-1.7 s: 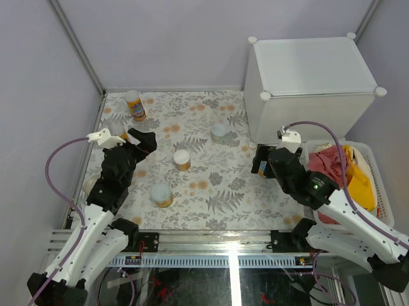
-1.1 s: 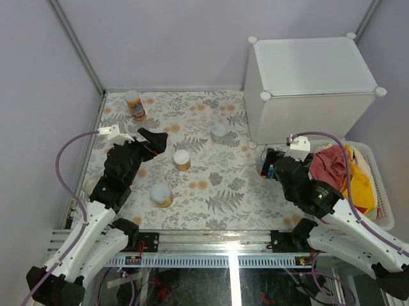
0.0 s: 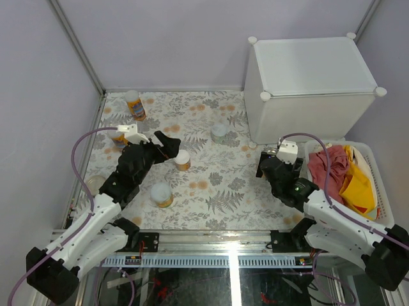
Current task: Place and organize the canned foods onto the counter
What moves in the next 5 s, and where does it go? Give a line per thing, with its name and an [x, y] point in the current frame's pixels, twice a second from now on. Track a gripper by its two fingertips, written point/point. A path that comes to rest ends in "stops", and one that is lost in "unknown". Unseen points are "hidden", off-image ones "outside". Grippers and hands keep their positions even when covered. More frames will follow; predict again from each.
left gripper: [181, 140]/[176, 156] [197, 130]/[189, 146] [213, 120]/[202, 137] [237, 116]/[221, 131] [221, 100]/[209, 119] [207, 94]/[198, 113] [196, 92]/[190, 110] [186, 90]/[182, 106] [183, 93]/[179, 108] [181, 94]/[177, 110] [179, 98]/[174, 114]
right gripper: [258, 177]/[293, 184] [257, 175]/[291, 181] [255, 174]/[290, 178] [256, 170]/[292, 173] [242, 164]/[277, 161] [230, 156]/[263, 151] [220, 147]/[251, 143] [211, 139]/[238, 134] [210, 137]/[230, 133] [214, 154]/[232, 149] [228, 180]/[246, 176]

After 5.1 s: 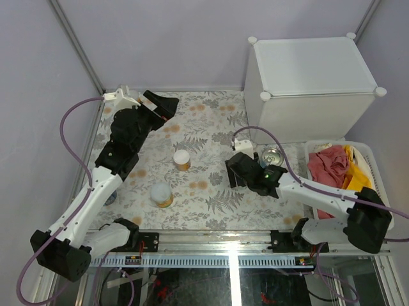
left gripper: [179, 99]/[174, 115] [179, 99]/[174, 116] [182, 101]/[176, 118] [183, 101]/[177, 118] [183, 102]/[177, 119] [183, 103]/[177, 120] [183, 104]/[177, 120] [183, 103]/[177, 119] [172, 96]/[174, 106] [155, 91]/[164, 94] [141, 92]/[154, 92]
right gripper: [232, 187]/[251, 184] [250, 193]/[271, 191] [252, 172]/[281, 172] [259, 160]/[286, 161] [261, 157]/[287, 159] [261, 156]/[287, 158] [262, 155]/[293, 157] [264, 148]/[301, 151] [250, 136]/[289, 135] [229, 138]/[266, 133] [220, 144]/[254, 137]

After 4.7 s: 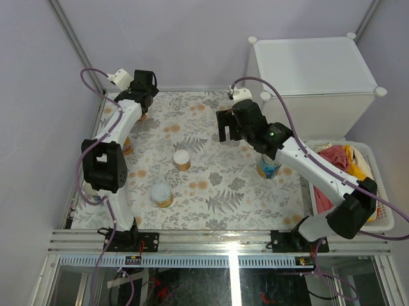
tall orange can with white spoon: [135, 105] [135, 105] [135, 105] [136, 105] [137, 105] [145, 107] [171, 112] [194, 120] [220, 139] [240, 176] [256, 187]
left gripper: [147, 91]/[158, 92] [135, 93]/[151, 91] [128, 94]/[146, 92] [127, 95]/[145, 92] [128, 97]/[145, 94] [136, 101]/[153, 97] [163, 109]/[182, 104] [185, 118]/[204, 116] [212, 139]/[230, 144] [233, 172]/[248, 186] [246, 186]/[259, 200]
right gripper: [222, 141]/[257, 135] [218, 146]/[251, 139] [214, 149]/[248, 142] [214, 150]/[247, 142] [213, 150]/[247, 143] [214, 149]/[248, 142] [222, 142]/[257, 137] [240, 124]/[278, 126] [251, 105]/[293, 111] [257, 92]/[300, 99] [258, 87]/[302, 94]

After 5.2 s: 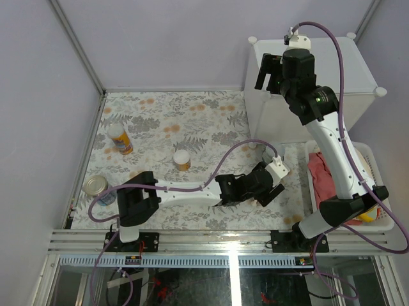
tall orange can with white spoon: [262, 192] hidden [276, 189] stops
left gripper: [252, 192]/[264, 207] [262, 190]/[273, 206] [262, 182]/[278, 206] [259, 174]/[281, 205] [252, 168]/[275, 207] [206, 153]/[238, 174] [169, 147]/[206, 150] [171, 157]/[197, 155] [172, 159]/[195, 157] [173, 160]/[194, 159] [174, 161]/[193, 161]
right gripper: [258, 89]/[302, 95] [257, 92]/[301, 97] [256, 94]/[300, 98] [256, 94]/[300, 98] [256, 94]/[300, 98] [253, 92]/[297, 96] [246, 93]/[289, 95] [239, 95]/[282, 96] [237, 96]/[279, 97] [235, 97]/[277, 97] [233, 98]/[275, 98]

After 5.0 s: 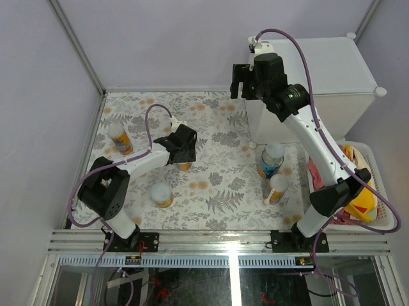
small orange jar with white lid: [183, 160] [193, 167] hidden hidden [237, 198] stops
left gripper: [174, 161]/[193, 161] [184, 167]/[202, 171] [207, 185]/[220, 194] [223, 197]/[233, 209] [225, 195]/[237, 212] [221, 176]/[241, 202] [192, 128]/[227, 148] [219, 121]/[247, 136] [254, 99]/[247, 110] [269, 97]/[247, 109] [271, 103]/[259, 116]
right gripper: [233, 98]/[275, 98] [231, 98]/[273, 98] [232, 94]/[275, 95] [240, 93]/[282, 95] [248, 96]/[291, 100] [251, 98]/[294, 102] [255, 98]/[299, 102] [277, 105]/[320, 116] [276, 107]/[319, 121] stops

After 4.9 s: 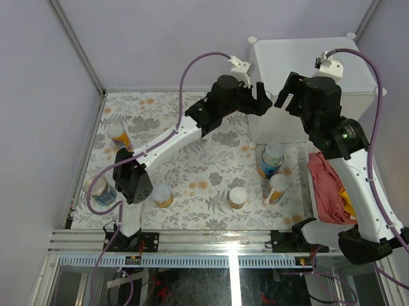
white plastic cube cabinet: [309, 89] [309, 89] [309, 89] [309, 89] [309, 89] [309, 89] [306, 89] [299, 90] [292, 90] [272, 91] [249, 93]
left gripper: [272, 103]/[259, 115] [261, 104]/[264, 122] [257, 104]/[266, 124] [256, 105]/[266, 121] [256, 107]/[266, 119] [256, 109]/[264, 118] [254, 111]/[259, 117] [244, 111]/[251, 117] [235, 112]/[242, 117] [214, 116]/[220, 120] [190, 121]/[196, 123]

